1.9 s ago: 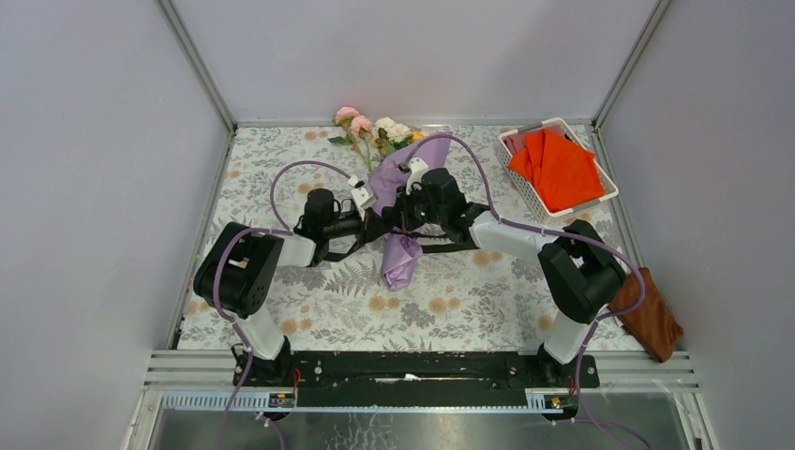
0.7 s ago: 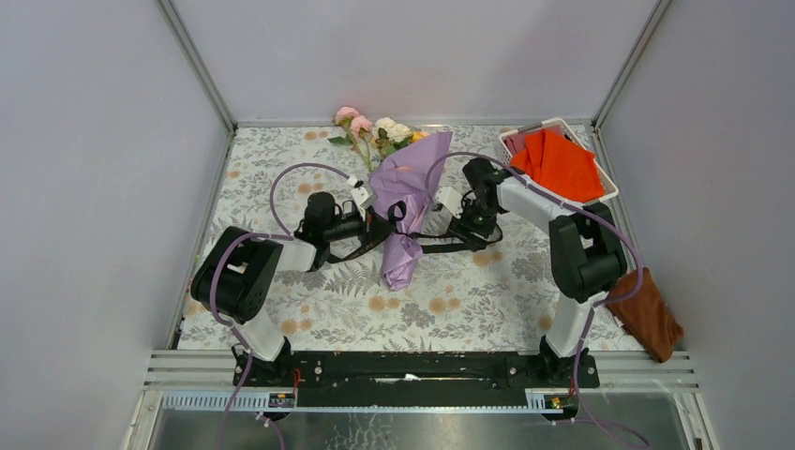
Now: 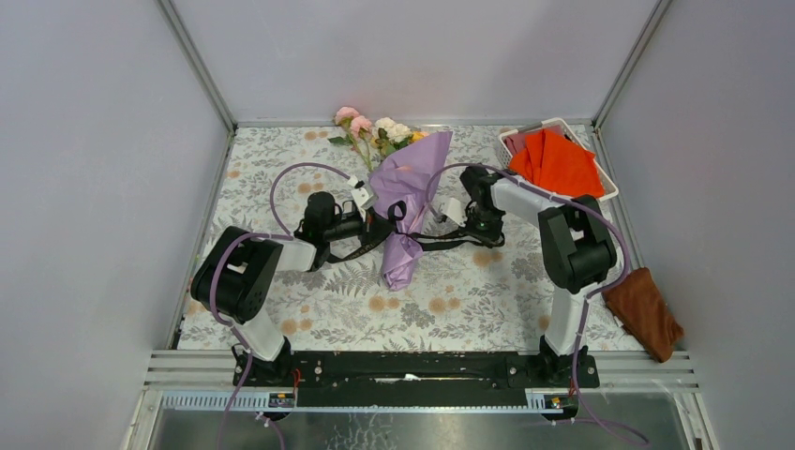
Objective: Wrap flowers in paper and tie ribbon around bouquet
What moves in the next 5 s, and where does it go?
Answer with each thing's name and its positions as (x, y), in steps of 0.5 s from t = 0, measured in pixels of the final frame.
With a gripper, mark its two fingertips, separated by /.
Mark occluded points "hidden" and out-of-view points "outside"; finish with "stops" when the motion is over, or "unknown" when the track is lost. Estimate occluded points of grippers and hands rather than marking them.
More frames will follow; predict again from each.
black ribbon: (409, 237) (414, 225) (398, 211) (389, 215) (382, 225) (381, 225) (382, 232) (383, 235) (384, 238) (390, 248) (396, 256)
robot's left gripper: (396, 225)/(396, 225) (395, 226)/(395, 226) (397, 233)/(397, 233) (397, 234)/(397, 234) (395, 230)/(395, 230) (396, 230)/(396, 230) (378, 194)/(388, 223) (365, 196)/(356, 221) (369, 230)/(369, 230) (398, 270)/(398, 270) (452, 261)/(452, 261)
robot's right gripper: (489, 246)/(489, 246) (436, 175)/(436, 175) (366, 161)/(366, 161) (348, 169)/(358, 166) (380, 208)/(404, 199) (389, 218)/(389, 218) (400, 211)/(400, 211) (402, 211)/(402, 211) (403, 209)/(403, 209) (399, 205)/(399, 205) (404, 197)/(404, 197)

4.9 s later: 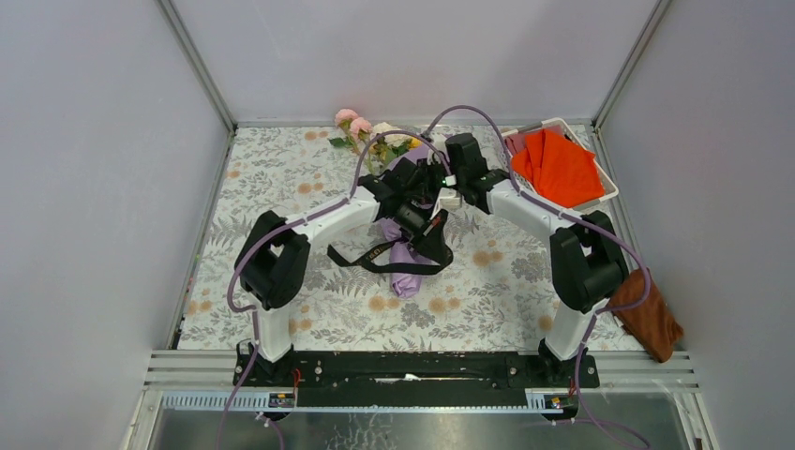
robot's left gripper: (447, 262)/(447, 262) (433, 251)/(431, 264) (380, 229)/(378, 245) (366, 224)/(374, 241) (387, 217)/(394, 229) (391, 223)/(391, 223) (390, 223)/(390, 223) (389, 222)/(389, 222) (386, 222)/(386, 222) (371, 224)/(379, 236) (413, 231)/(414, 241)
robot's right gripper: (402, 199)/(402, 199) (403, 201)/(403, 201) (394, 210)/(394, 210) (376, 223)/(376, 223) (372, 216)/(372, 216) (378, 211)/(385, 207) (409, 223)/(416, 219) (408, 232)/(413, 229) (412, 228)/(412, 228) (415, 226)/(415, 226) (421, 222)/(421, 222)

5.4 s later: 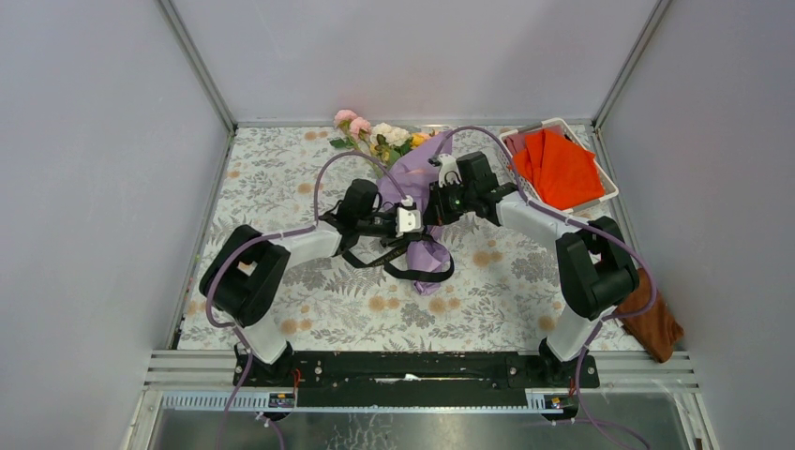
robot's left gripper: (419, 227)/(419, 237) (416, 237)/(416, 237) (419, 220)/(419, 220) (417, 224)/(417, 224) (418, 223)/(418, 223) (418, 223)/(418, 223) (417, 225)/(417, 225) (417, 223)/(417, 223) (388, 217)/(389, 240) (384, 222)/(385, 234) (386, 234)/(386, 234)

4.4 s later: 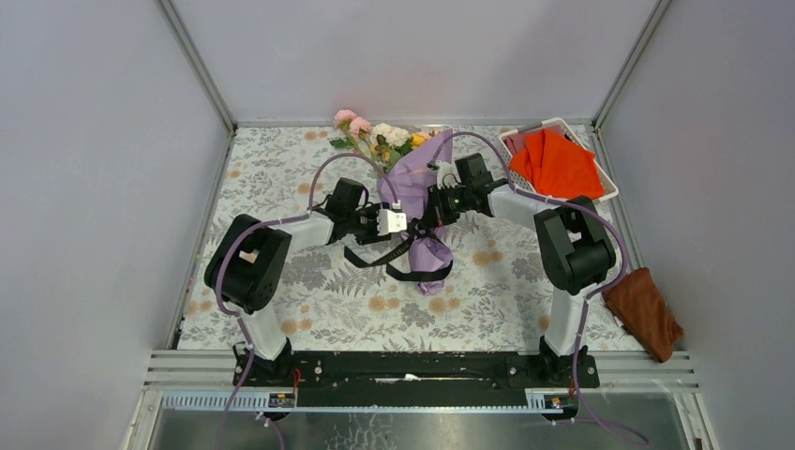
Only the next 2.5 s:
black ribbon: (404, 254) (404, 254) (414, 245) (423, 247) (422, 253) (418, 253)
robot's left gripper: (383, 222)/(384, 236) (386, 233)/(386, 233) (376, 231)/(376, 231) (353, 236)/(353, 236) (353, 239)/(353, 239) (346, 232)/(344, 265)
robot's right gripper: (419, 227)/(419, 227) (419, 226)/(419, 226) (442, 220)/(442, 220) (478, 258)/(478, 258) (481, 258)/(481, 258) (483, 214)/(510, 217)

